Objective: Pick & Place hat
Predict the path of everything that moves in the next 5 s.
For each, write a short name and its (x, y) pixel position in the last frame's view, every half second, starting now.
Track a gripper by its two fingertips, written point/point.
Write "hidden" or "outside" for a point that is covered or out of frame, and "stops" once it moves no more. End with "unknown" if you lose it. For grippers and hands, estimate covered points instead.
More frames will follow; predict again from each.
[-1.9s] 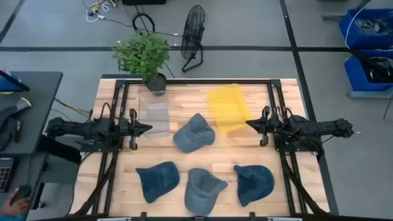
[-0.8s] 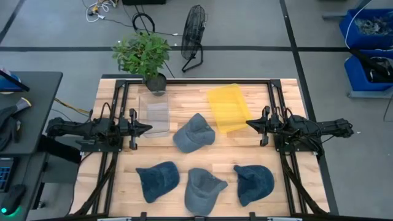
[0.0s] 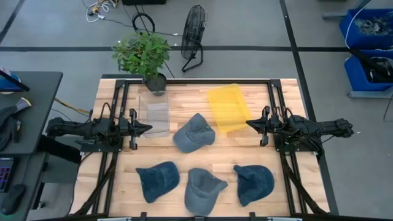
robot's left gripper: (152, 127)/(152, 127) (152, 127)/(152, 127) (152, 127)/(152, 127) (152, 127)/(152, 127) (152, 124)/(152, 124) (152, 123)/(152, 125) (150, 119)/(150, 124) (149, 118)/(149, 123) (145, 114)/(145, 119) stops
robot's right gripper: (246, 122)/(246, 122) (246, 122)/(246, 122) (246, 122)/(246, 122) (246, 122)/(246, 122) (246, 122)/(246, 121) (246, 121)/(246, 120) (249, 116)/(249, 116) (258, 119)/(259, 113) (235, 119)/(236, 110) (206, 136)/(205, 128) (202, 140)/(202, 133)

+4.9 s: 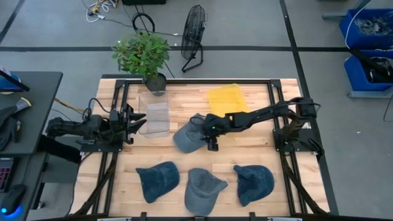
grey cap: (194, 134) (193, 131) (201, 120) (227, 111) (235, 110) (230, 108) (228, 108) stops
robot's right gripper: (202, 140)/(202, 133) (203, 134)/(203, 134) (204, 119)/(203, 119) (239, 109)/(239, 109) (239, 106)/(239, 106) (239, 103)/(239, 103) (234, 105)/(233, 104) (236, 102)/(234, 99) (238, 105)/(234, 100) (237, 106)/(233, 100) (239, 99)/(236, 94)

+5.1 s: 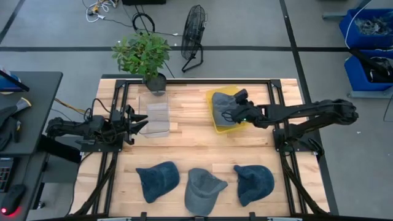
robot's left gripper: (148, 116)/(148, 121) (148, 116)/(148, 121) (148, 116)/(148, 121) (148, 116)/(148, 121) (148, 117)/(148, 121) (148, 117)/(148, 121) (147, 115)/(147, 120) (166, 123)/(167, 128) (176, 137)/(175, 142) (176, 140)/(174, 146) (176, 138)/(174, 147)
robot's right gripper: (238, 100)/(236, 94) (239, 111)/(241, 104) (246, 99)/(247, 96) (234, 97)/(234, 97) (231, 103)/(231, 102) (219, 115)/(219, 114) (218, 124)/(218, 120) (216, 128)/(216, 122) (215, 155)/(213, 147) (210, 174)/(208, 166) (207, 188)/(206, 181)

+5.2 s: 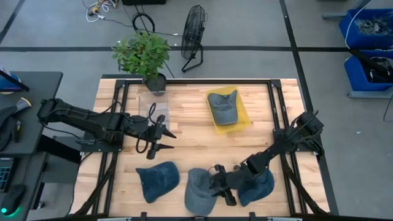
grey cap: (203, 192) (204, 185) (213, 160) (224, 126) (228, 113) stops
robot's left gripper: (176, 138)/(174, 147) (176, 138)/(174, 147) (176, 138)/(174, 147) (176, 138)/(174, 147) (177, 132)/(176, 141) (177, 132)/(176, 141) (177, 132)/(176, 141) (177, 132)/(176, 142) (165, 149)/(164, 157) (156, 170)/(155, 178) (160, 167)/(159, 175)
robot's right gripper: (212, 196)/(210, 188) (212, 191)/(212, 190) (223, 168)/(222, 167) (238, 128)/(237, 127) (239, 112)/(239, 111) (236, 114)/(235, 113) (236, 111)/(233, 107) (235, 115)/(234, 111) (226, 139)/(226, 135) (222, 148)/(222, 144) (218, 148)/(219, 145)

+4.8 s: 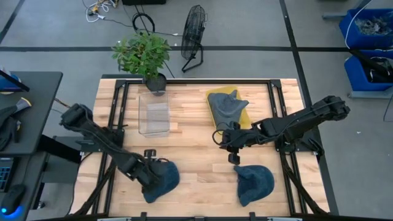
dark blue cap: (158, 180) (161, 179) (177, 165) (166, 140) (155, 115) (154, 106) (159, 106) (164, 107) (166, 106) stops
clear plastic bin: (154, 114) (154, 114) (154, 114) (154, 114) (154, 114) (156, 114) (158, 114) (161, 114) stops
robot's left gripper: (159, 169)/(158, 177) (160, 170)/(160, 172) (170, 157)/(170, 157) (158, 122)/(159, 122) (148, 108)/(149, 108) (141, 102)/(141, 103) (158, 101)/(158, 102) (159, 102)/(160, 102) stops
robot's right gripper: (220, 148)/(220, 145) (218, 148)/(218, 145) (218, 148)/(218, 145) (218, 148)/(218, 145) (218, 148)/(218, 145) (218, 148)/(218, 145) (218, 148)/(218, 145) (214, 141)/(214, 138) (186, 125)/(186, 125) (176, 116)/(176, 115) (171, 113)/(171, 113)

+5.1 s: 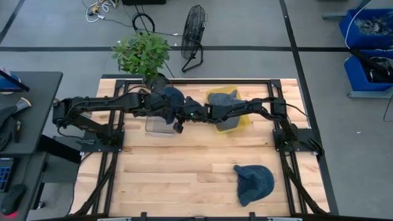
dark blue cap: (167, 105) (167, 104) (171, 106) (171, 113) (170, 119) (167, 121) stops
clear plastic bin: (162, 114) (166, 114) (172, 114) (173, 114) (170, 115) stops
robot's left gripper: (163, 104)/(163, 104) (164, 106)/(165, 106) (168, 105)/(169, 106) (171, 111)/(171, 111) (166, 114)/(166, 115) (160, 113)/(162, 117) (157, 111)/(160, 117) stops
robot's right gripper: (172, 112)/(172, 112) (174, 109)/(174, 109) (173, 110)/(173, 110) (183, 114)/(183, 114) (200, 106)/(200, 106) (223, 112)/(223, 112) (226, 126)/(226, 126) (225, 147)/(226, 143) (249, 173)/(253, 167) (256, 184)/(262, 180) (252, 186)/(259, 183)

